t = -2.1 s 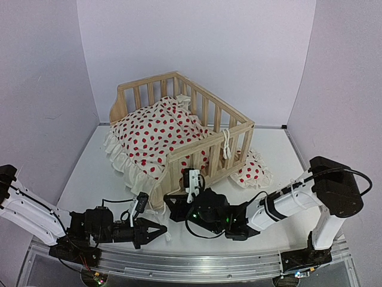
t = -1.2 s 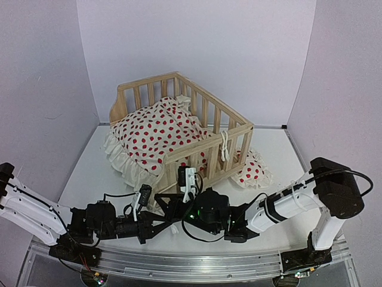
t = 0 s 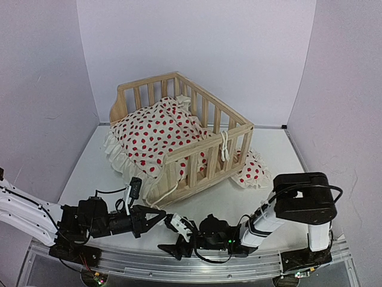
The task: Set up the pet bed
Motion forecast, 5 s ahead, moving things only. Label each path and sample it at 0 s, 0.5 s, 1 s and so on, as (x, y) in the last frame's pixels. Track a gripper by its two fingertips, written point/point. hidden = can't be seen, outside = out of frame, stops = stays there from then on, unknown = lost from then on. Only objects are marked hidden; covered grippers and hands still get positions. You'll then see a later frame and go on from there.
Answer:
robot's left gripper: (164, 213)/(165, 213) (160, 203)/(161, 203) (161, 206)/(161, 206) (161, 207)/(162, 207) (160, 207)/(160, 207) (164, 226)/(165, 226) (161, 210)/(172, 217) (154, 198)/(166, 203) (161, 196)/(167, 198) (165, 199)/(165, 199) (159, 196)/(163, 197)
robot's right gripper: (159, 245)/(168, 225) (148, 228)/(155, 216) (159, 221)/(168, 210) (145, 215)/(152, 206) (165, 216)/(165, 216) (174, 206)/(174, 206) (174, 206)/(174, 206) (173, 206)/(173, 206) (171, 205)/(171, 205) (171, 198)/(171, 198) (166, 197)/(167, 197)

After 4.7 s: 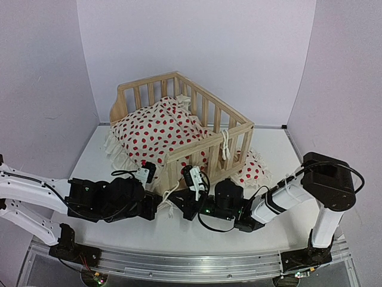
robot's left gripper: (160, 199)/(160, 199) (157, 191)/(164, 194) (157, 195)/(164, 192) (156, 198)/(162, 192) (160, 195)/(160, 195) (159, 193)/(159, 193) (157, 193)/(158, 193) (169, 187)/(169, 186) (181, 176)/(182, 176) (179, 171)/(180, 171) (169, 187)/(170, 187)
robot's right gripper: (168, 195)/(168, 195) (165, 196)/(165, 196) (160, 194)/(160, 194) (160, 197)/(160, 197) (161, 197)/(161, 197) (173, 207)/(178, 199) (159, 209)/(166, 200) (167, 203)/(168, 202) (157, 206)/(157, 206) (151, 206)/(152, 206) (173, 209)/(174, 209)

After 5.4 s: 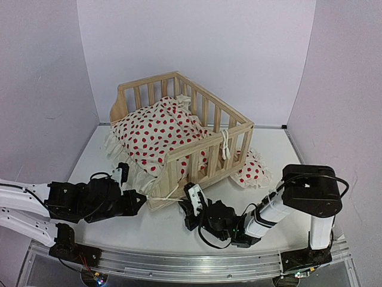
wooden pet bed frame: (184, 142) (183, 142) (183, 142) (186, 142) (187, 142) (187, 142) (187, 142) (185, 143) (181, 145) (177, 148) (174, 149)
large strawberry-print cushion with ties: (158, 143) (157, 143) (157, 143) (160, 144) (160, 145) (161, 145) (161, 145) (160, 146) (155, 148) (153, 150) (152, 151)
robot's left gripper: (144, 199)/(144, 199) (142, 208)/(142, 208) (147, 217)/(147, 217) (130, 230)/(134, 229) (138, 204)/(155, 207) (156, 91)/(171, 88) (186, 119)/(193, 126) (210, 131)/(210, 143) (221, 141)/(221, 147) (221, 152)/(221, 153) (217, 169)/(217, 171)
robot's right gripper: (181, 201)/(181, 201) (180, 201)/(180, 201) (180, 200)/(180, 200) (186, 202)/(195, 195) (238, 194)/(260, 180) (260, 111)/(279, 115) (237, 111)/(249, 119) (233, 120)/(240, 124) (227, 127)/(232, 130) (219, 139)/(224, 143) (217, 141)/(222, 145)

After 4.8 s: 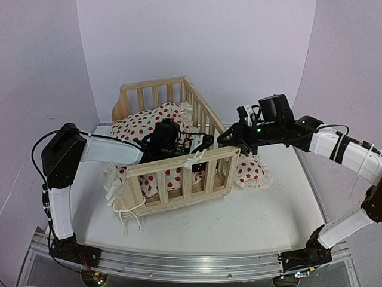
robot's left gripper: (218, 165)/(218, 166) (219, 167)/(220, 172) (207, 157)/(208, 173) (216, 147)/(214, 160) (213, 157)/(209, 167) (219, 155)/(216, 163) (221, 165)/(221, 165) (231, 164)/(231, 164) (228, 167)/(228, 167) (221, 163)/(222, 175) (187, 128)/(191, 138)
robot's right gripper: (218, 140)/(223, 145) (214, 141)/(218, 145) (232, 132)/(237, 136) (231, 133)/(235, 136) (230, 134)/(233, 137) (230, 134)/(233, 136) (231, 134)/(232, 136) (221, 137)/(224, 139) (261, 126)/(272, 135) (238, 170)/(244, 174) (236, 160)/(242, 164)

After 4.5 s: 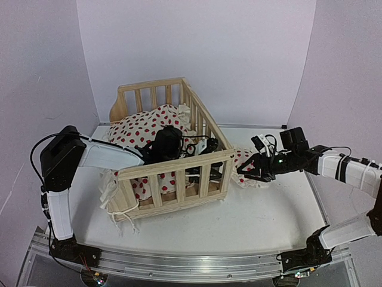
robot's left gripper: (221, 163)/(222, 175) (187, 127)/(192, 137) (191, 162)/(189, 169) (197, 178)/(195, 183) (198, 179)/(194, 187) (193, 174)/(189, 184) (195, 183)/(192, 190) (197, 182)/(196, 182) (213, 173)/(213, 174) (215, 177)/(215, 177) (215, 177)/(215, 178)
robot's right gripper: (238, 170)/(245, 175) (236, 160)/(242, 164) (236, 158)/(242, 162) (236, 159)/(241, 163) (234, 157)/(240, 161) (234, 158)/(240, 161) (234, 158)/(240, 162) (233, 159)/(239, 162) (234, 185)/(240, 185) (219, 187)/(224, 182) (217, 185)/(222, 179)

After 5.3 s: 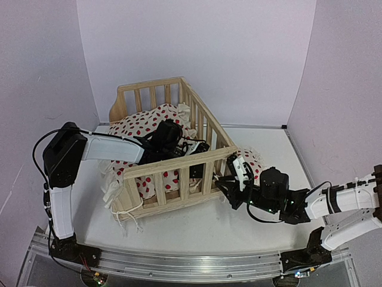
large strawberry-print cushion with ties: (152, 153) (152, 153) (153, 154) (153, 154) (153, 154) (153, 154) (153, 154) (153, 155) (155, 158) stops
robot's left gripper: (215, 177)/(215, 178) (216, 174)/(214, 179) (192, 130)/(194, 148) (149, 82)/(158, 87) (154, 127)/(159, 133) (129, 125)/(140, 129) (130, 127)/(141, 131) (131, 125)/(142, 129) (132, 124)/(144, 127) (139, 122)/(152, 126) (141, 124)/(154, 127)
robot's right gripper: (216, 182)/(219, 179) (217, 181)/(217, 181) (222, 201)/(222, 201) (233, 217)/(240, 212) (221, 214)/(227, 199) (213, 194)/(215, 188) (214, 193)/(216, 188) (217, 193)/(217, 192) (228, 208)/(228, 208) (237, 221)/(241, 214) (223, 224)/(226, 214)

